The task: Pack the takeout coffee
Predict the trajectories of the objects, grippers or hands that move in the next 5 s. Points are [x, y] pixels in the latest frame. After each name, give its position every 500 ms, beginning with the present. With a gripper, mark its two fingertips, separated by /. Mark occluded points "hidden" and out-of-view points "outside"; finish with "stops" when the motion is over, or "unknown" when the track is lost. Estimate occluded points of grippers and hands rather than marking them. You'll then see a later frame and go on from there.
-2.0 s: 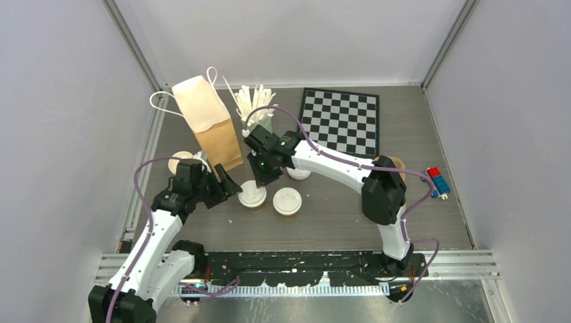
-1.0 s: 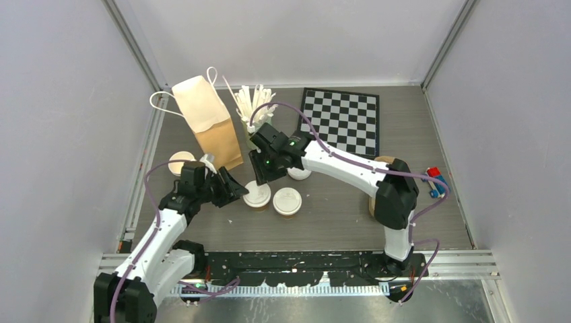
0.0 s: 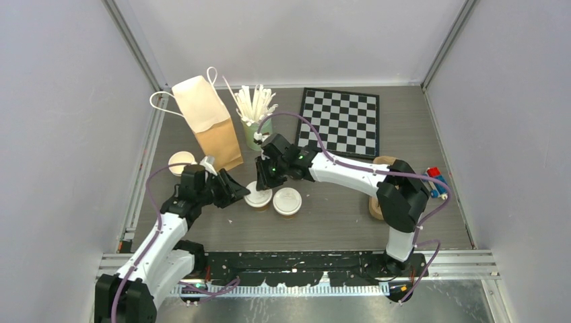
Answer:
robot's left gripper: [242, 197]/[248, 192] [245, 206]/[253, 197] [248, 206]/[253, 200] [247, 205]/[252, 200] [237, 192]/[246, 186] [238, 195]/[246, 189] [240, 194]/[247, 189] [236, 192]/[246, 185] [217, 180]/[239, 172] [199, 182]/[223, 170] [178, 143]/[201, 128]
robot's right gripper: [258, 190]/[262, 188] [259, 189]/[262, 188] [259, 189]/[262, 188] [258, 189]/[262, 188] [257, 180]/[263, 178] [264, 176]/[271, 174] [264, 185]/[269, 183] [265, 183]/[275, 181] [294, 163]/[318, 158] [335, 171]/[363, 169] [330, 173]/[356, 169]

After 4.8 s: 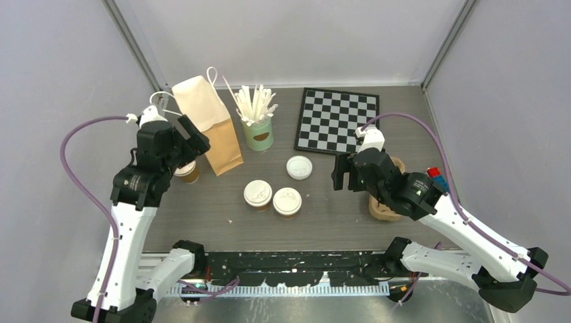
brown paper bag: [208, 124] [208, 124] [208, 124] [208, 124] [202, 117] [199, 112] [208, 121] [216, 130] [220, 113] [282, 116] [328, 154]
robot's left gripper: [183, 152]/[206, 138] [175, 146]/[197, 129] [163, 143]/[181, 123] [180, 137]/[193, 122] [183, 131]/[183, 130] [183, 127]/[184, 127] [223, 139]/[223, 138] [210, 153]/[210, 153] [192, 143]/[192, 143] [248, 116]/[248, 116] [301, 152]/[302, 152]
robot's right gripper: [333, 175]/[359, 171] [315, 174]/[339, 170] [309, 179]/[333, 172] [291, 190]/[313, 180] [287, 187]/[311, 177] [321, 155]/[349, 154] [346, 148]/[374, 151] [347, 151]/[375, 154] [346, 151]/[374, 154] [360, 147]/[390, 152] [409, 130]/[437, 144]

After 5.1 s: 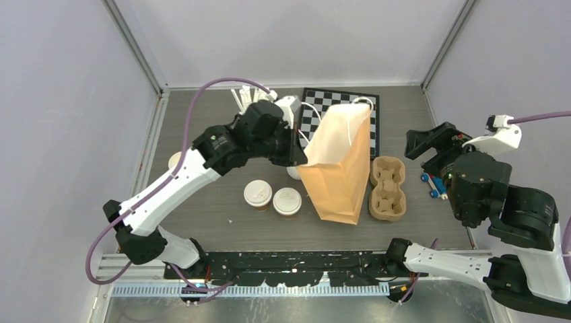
brown paper bag: [336, 164] [329, 170] [323, 177] [321, 184] stops
cardboard cup carrier: [387, 188] [387, 188] [387, 188] [387, 188] [387, 188] [387, 188] [387, 188] [387, 187] [390, 182] [398, 138] [365, 117]
robot's left gripper: [306, 159]/[306, 159] [296, 171]/[297, 171] [290, 174]/[290, 174] [291, 179]/[297, 182] [270, 167]/[299, 178] [250, 164]/[280, 172] [250, 167]/[279, 177] [249, 168]/[278, 177] [249, 169]/[278, 178] [252, 169]/[281, 177] [272, 176]/[295, 183]
robot's right gripper: [407, 131]/[435, 144] [380, 135]/[410, 145] [382, 132]/[411, 145] [392, 155]/[411, 167] [390, 175]/[404, 182] [384, 177]/[399, 182] [383, 183]/[395, 186] [385, 184]/[394, 186] [388, 179]/[397, 181] [398, 136]/[408, 142] [369, 106]/[377, 114]

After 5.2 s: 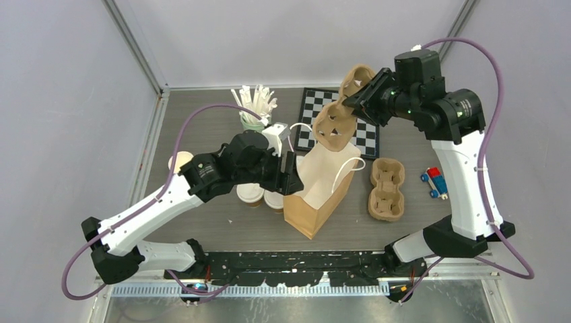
brown paper bag: [321, 185] [321, 187] [325, 190] [328, 192] [331, 195] [331, 195] [329, 196] [326, 196] [326, 198] stops
cardboard cup carrier: [345, 108] [331, 128] [335, 139] [339, 150] [342, 161] [339, 170] [337, 175] [331, 180] [330, 182] [328, 183] [327, 187]
robot's left gripper: [287, 180]/[303, 186] [279, 172]/[300, 178] [260, 159]/[283, 156] [278, 153]/[296, 148] [292, 149]/[308, 143] [307, 145]/[307, 145] [304, 151]/[305, 150] [304, 151]/[304, 151] [298, 153]/[298, 153] stops
robot's right gripper: [346, 103]/[353, 111] [332, 125]/[340, 132] [325, 151]/[334, 157] [335, 161]/[344, 166] [339, 157]/[349, 160] [337, 169]/[347, 173] [338, 166]/[347, 172] [330, 172]/[340, 177] [332, 178]/[341, 183] [328, 179]/[338, 183] [324, 182]/[333, 186]

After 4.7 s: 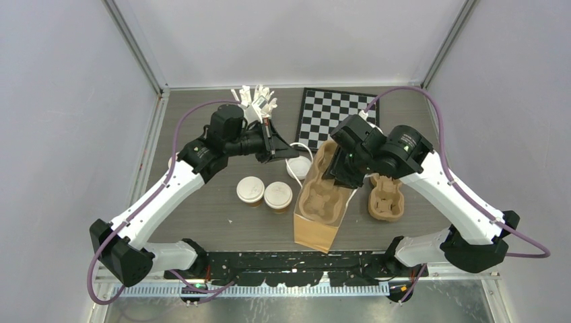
cardboard cup carrier: [327, 183] [327, 192] [327, 191] [323, 197] [323, 206] [324, 212] [324, 212] [324, 212] [324, 210] [328, 208] [331, 206]
robot's left gripper: [297, 154]/[298, 154] [297, 154]/[297, 154] [297, 156]/[297, 156] [296, 158]/[297, 158] [295, 161]/[295, 160] [294, 161]/[297, 159] [265, 162]/[287, 155] [239, 176]/[264, 169] [236, 179]/[260, 171] [239, 178]/[262, 169] [234, 171]/[257, 163]
robot's right gripper: [325, 178]/[335, 183] [327, 188]/[337, 192] [326, 187]/[335, 191] [321, 192]/[331, 197] [321, 193]/[334, 200] [309, 164]/[327, 171] [320, 163]/[349, 156] [334, 160]/[359, 150] [331, 161]/[339, 156] [352, 159]/[352, 159] [356, 159]/[365, 161]

